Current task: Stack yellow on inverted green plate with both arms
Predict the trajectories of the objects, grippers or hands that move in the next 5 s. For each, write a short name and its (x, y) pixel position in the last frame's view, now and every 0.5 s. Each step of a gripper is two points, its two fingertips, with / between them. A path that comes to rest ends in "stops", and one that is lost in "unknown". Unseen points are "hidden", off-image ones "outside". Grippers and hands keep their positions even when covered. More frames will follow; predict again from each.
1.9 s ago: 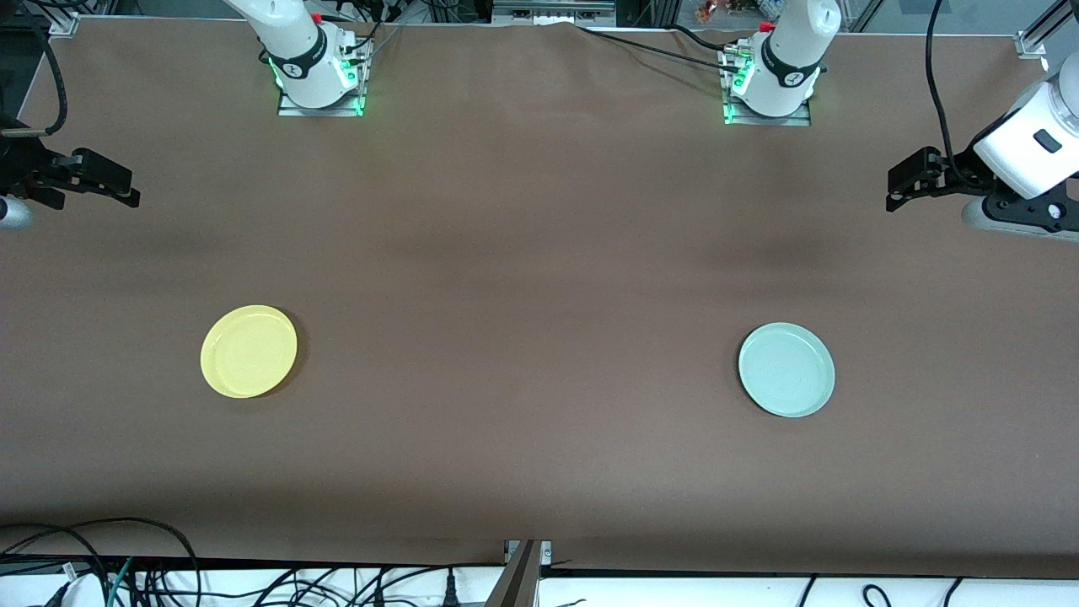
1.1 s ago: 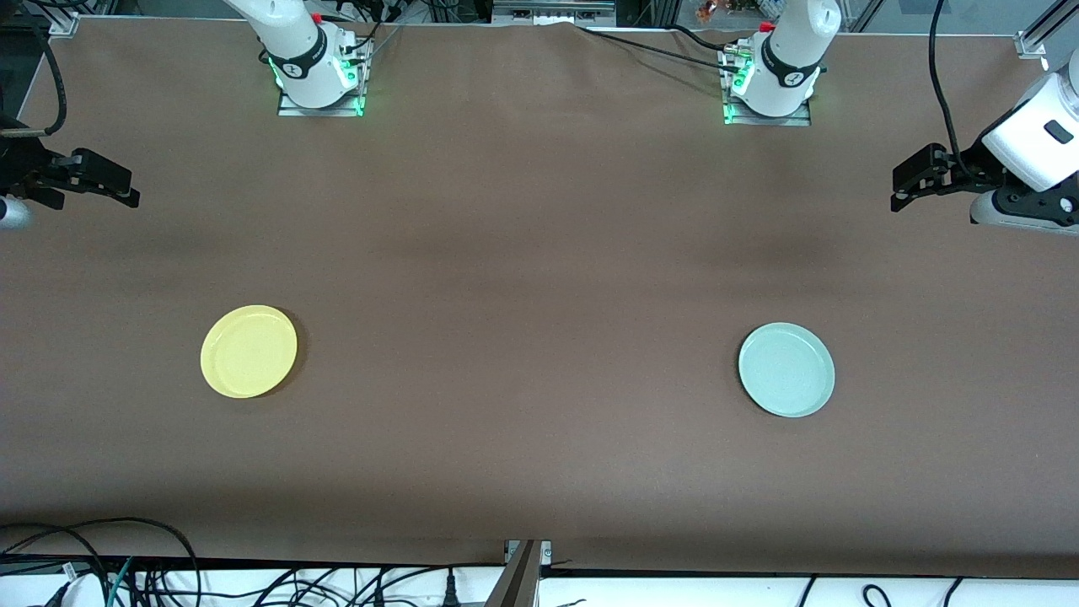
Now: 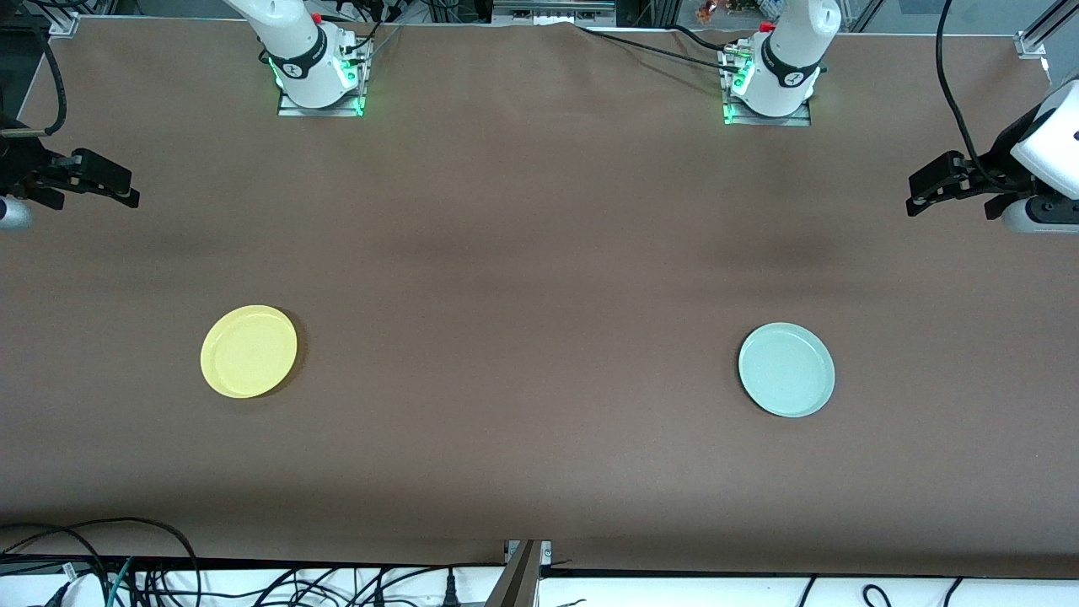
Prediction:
robot's left gripper: (911, 209)/(983, 212) (892, 226)/(961, 227) (824, 280)/(887, 280) (798, 300)/(854, 300) (801, 335)/(849, 335) (803, 362)/(848, 363) (815, 371)/(860, 373) (819, 373)/(853, 375) (822, 373)/(853, 378) (824, 373)/(849, 377) (826, 370)/(843, 373)

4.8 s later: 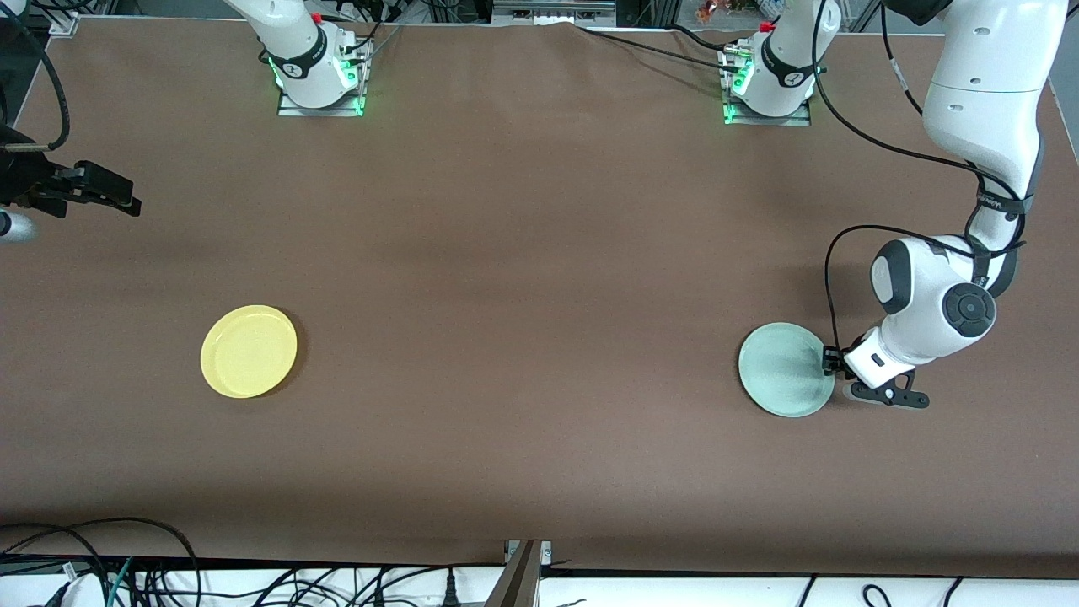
pale green plate: (786, 369) (787, 367) (788, 365) (789, 363) (784, 362) (780, 361) (712, 340) (636, 316) (612, 314) (595, 312) (582, 302)
robot's left gripper: (825, 371)/(845, 375) (826, 369)/(842, 371) (832, 370)/(836, 371) (835, 372)/(836, 372) (851, 380)/(852, 380) (840, 376)/(841, 376) (753, 329)/(754, 329) (656, 301)/(657, 301) (628, 297)/(629, 297) (603, 294)/(604, 294) (576, 274)/(577, 274)
robot's right gripper: (67, 210)/(135, 209) (66, 213)/(134, 212) (70, 217)/(137, 216) (67, 219)/(134, 218) (76, 236)/(140, 237) (67, 263)/(125, 270) (112, 301)/(163, 308) (143, 324)/(188, 329) (171, 326)/(211, 331) (176, 326)/(213, 330) (187, 331)/(222, 334)

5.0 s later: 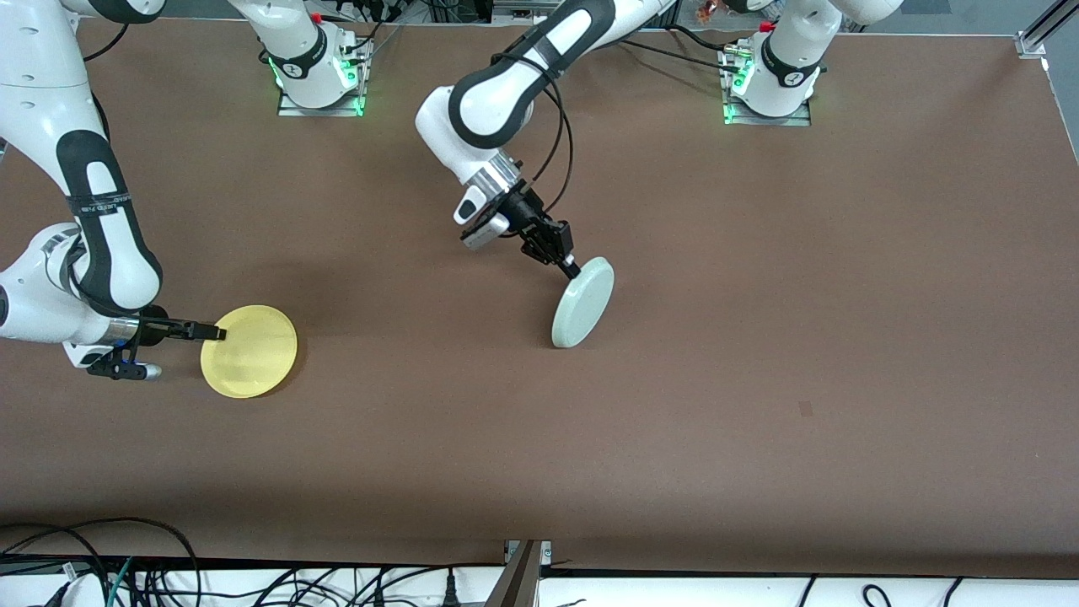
pale green plate: (582, 302) (584, 316) (585, 325) (585, 325) (585, 325) (585, 325) (585, 325) hidden hidden (585, 325) (585, 325)
yellow plate: (250, 351) (247, 347) (249, 345) (278, 347) (361, 352) (473, 350) (565, 339) (580, 325) (585, 321) stops
robot's left gripper: (578, 276)/(578, 276) (549, 257)/(554, 255) (497, 254)/(529, 243) (540, 318)/(585, 305) (606, 356)/(661, 350) (720, 332)/(786, 333) (831, 265)/(904, 270) (876, 230)/(948, 235) (883, 217)/(951, 219) (903, 218)/(969, 219) (916, 224)/(982, 223)
robot's right gripper: (187, 331)/(222, 334) (201, 334)/(214, 335) (209, 339)/(210, 339) (214, 346)/(215, 346) (308, 344)/(309, 344) (446, 341)/(447, 341) (522, 324)/(523, 324) (538, 312)/(539, 312) (548, 308)/(549, 308) stops

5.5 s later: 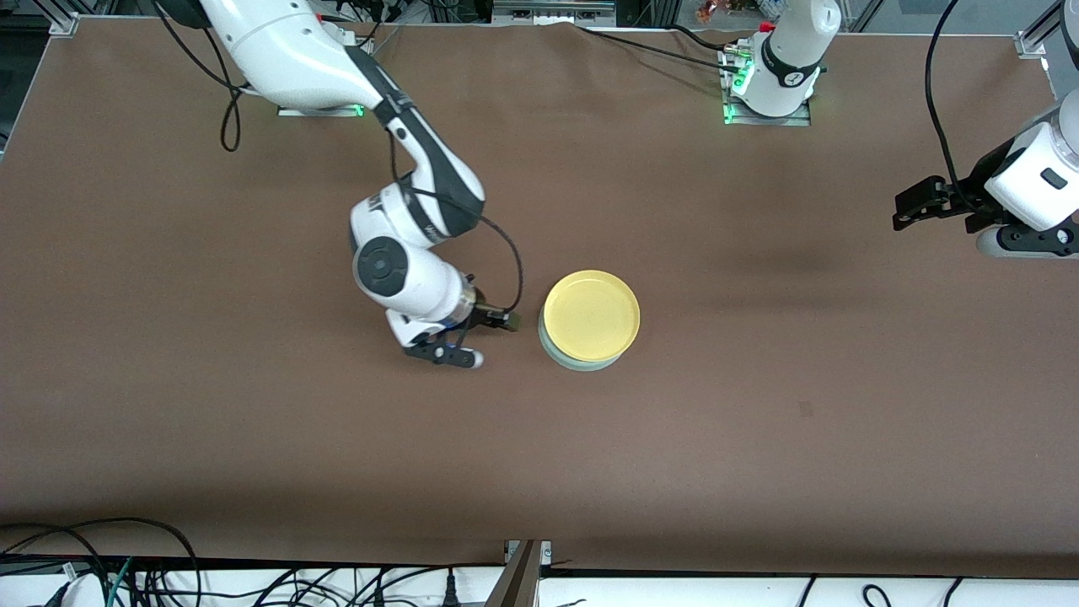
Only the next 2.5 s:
robot's right gripper: (473, 320)/(510, 327) (353, 334)/(400, 336) (211, 308)/(269, 309) (119, 226)/(186, 230) (66, 188)/(139, 191) (68, 181)/(142, 180)

